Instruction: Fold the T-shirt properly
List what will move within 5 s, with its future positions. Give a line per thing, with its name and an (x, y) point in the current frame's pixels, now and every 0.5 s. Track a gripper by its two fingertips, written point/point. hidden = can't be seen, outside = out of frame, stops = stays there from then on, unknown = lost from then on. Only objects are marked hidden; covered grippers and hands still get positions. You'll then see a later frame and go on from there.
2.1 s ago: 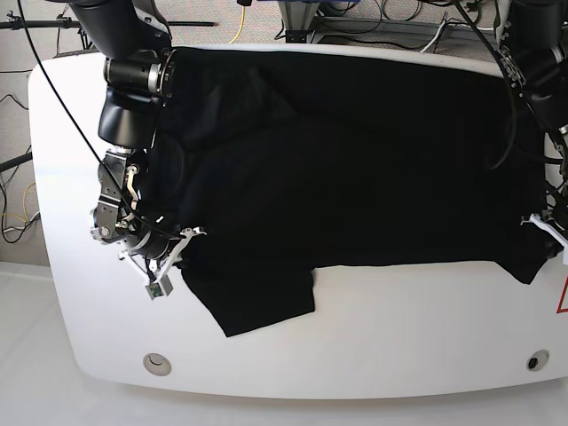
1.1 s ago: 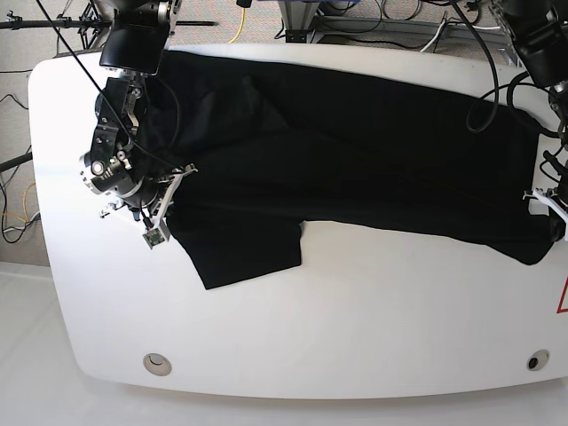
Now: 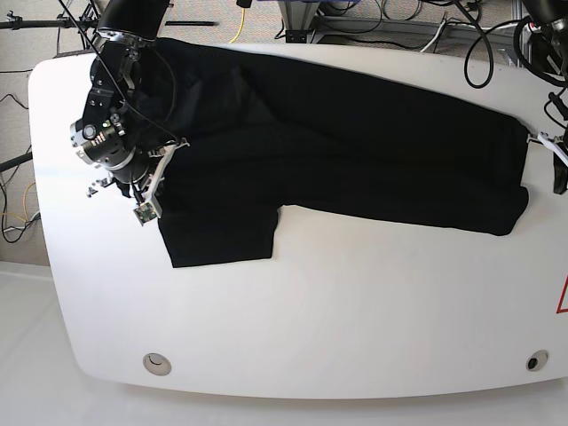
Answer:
robot's left gripper: (564, 196)/(563, 196) (556, 185)/(555, 184) (532, 214)/(498, 204) (501, 225)/(473, 217) (506, 233)/(478, 227) (532, 226)/(499, 222) (509, 228)/(501, 226) (512, 232)/(511, 232) (519, 225)/(518, 225) (524, 228)/(512, 226) (536, 228)/(508, 223)

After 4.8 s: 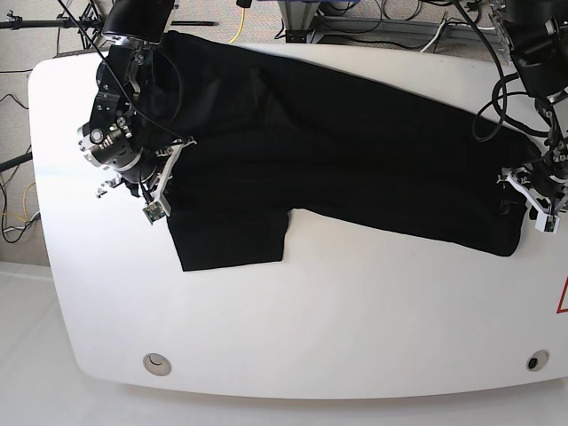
robot's left gripper: (531, 225)/(502, 219) (549, 227)/(521, 223) (530, 229)/(520, 228) (530, 229)/(515, 228) (537, 231)/(504, 230) (527, 225)/(494, 224) (508, 221)/(502, 221) (513, 230)/(506, 229) (513, 226)/(509, 226) (530, 242)/(517, 239) (525, 227)/(518, 225)

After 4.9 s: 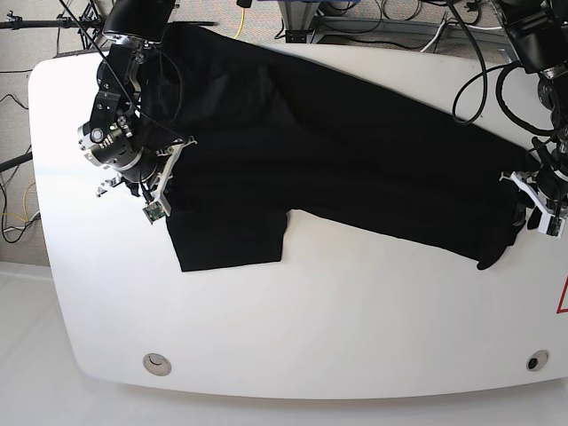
robot's left gripper: (529, 234)/(517, 230) (520, 218)/(519, 218) (538, 230)/(517, 224) (501, 206)/(479, 201) (534, 230)/(509, 226) (558, 237)/(531, 232) (566, 229)/(539, 224) outside/(564, 222) outside/(566, 221) outside/(565, 215) outside/(564, 217)
robot's right gripper: (168, 190)/(167, 191) (168, 186)/(166, 187) (175, 183)/(159, 191) (181, 167)/(171, 172) (173, 192)/(162, 197) (188, 220)/(154, 235) (202, 240)/(169, 251) (197, 242)/(167, 248) (205, 239)/(180, 244) (233, 220)/(231, 221) (210, 213)/(208, 214)

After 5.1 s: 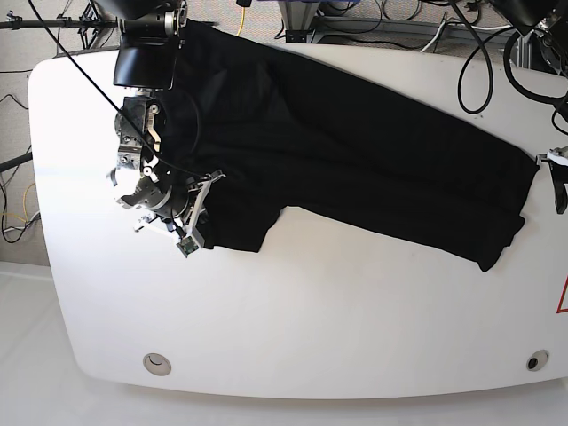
black T-shirt: (314, 145) (314, 143) (316, 140) (317, 136) (315, 131) (313, 128) stops
robot's left gripper: outside/(564, 217) outside/(563, 217) outside/(553, 220) outside/(542, 222) (563, 230)/(536, 227) (564, 228)/(538, 225) (558, 231)/(531, 227) (560, 238)/(533, 234) (539, 251)/(511, 243) (526, 230)/(500, 224) (511, 212)/(487, 206)
robot's right gripper: (206, 219)/(204, 220) (202, 213)/(199, 214) (209, 181)/(207, 182) (207, 152)/(205, 153) (203, 135)/(201, 136) (204, 118)/(202, 118) (211, 115)/(194, 121) (219, 120)/(185, 132) (210, 140)/(175, 150) (189, 122)/(154, 129) (193, 102)/(159, 109)

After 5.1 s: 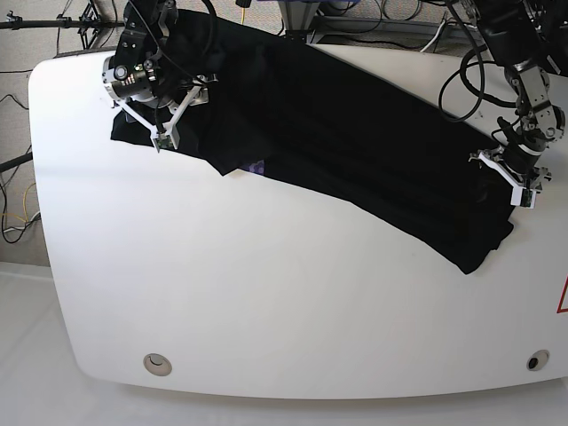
black T-shirt: (312, 126) (316, 130) (324, 150) (332, 169) (330, 187) (326, 195) (325, 197) (325, 198) (326, 198) (313, 193) (313, 193)
robot's left gripper: (507, 211)/(483, 206) (505, 204)/(482, 200) (503, 202)/(496, 201) (504, 203)/(497, 202) (501, 212)/(494, 211) (504, 215)/(497, 215) (513, 216)/(506, 215) (512, 215)/(505, 214) (521, 214)/(514, 214) (533, 237)/(526, 237) (531, 247)/(524, 247)
robot's right gripper: (197, 104)/(162, 110) (198, 111)/(179, 114) (202, 127)/(197, 127) (207, 159)/(202, 160) (199, 193)/(194, 194) (192, 207)/(187, 207) (192, 208)/(187, 209) (194, 209)/(189, 210) (195, 212)/(190, 213) (191, 206)/(169, 215) (194, 213)/(163, 225)

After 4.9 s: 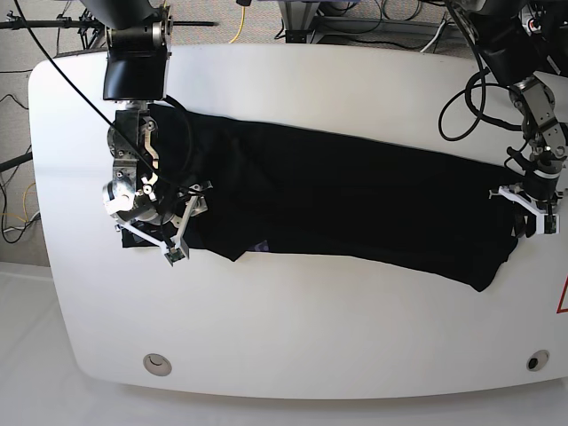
robot's left gripper: (529, 242)/(522, 242) (534, 252)/(527, 252) (538, 270)/(529, 270) (545, 284)/(510, 283) (524, 289)/(492, 289) (515, 283)/(486, 287) (518, 280)/(487, 283) (518, 278)/(487, 282) (510, 266)/(480, 270) (501, 269)/(471, 272) (498, 270)/(468, 272)
robot's right gripper: (196, 212)/(165, 224) (191, 227)/(158, 241) (202, 215)/(170, 228) (206, 202)/(173, 215) (206, 196)/(174, 209) (207, 191)/(175, 204) (206, 191)/(175, 205) (206, 190)/(175, 204) (207, 185)/(176, 198) stops

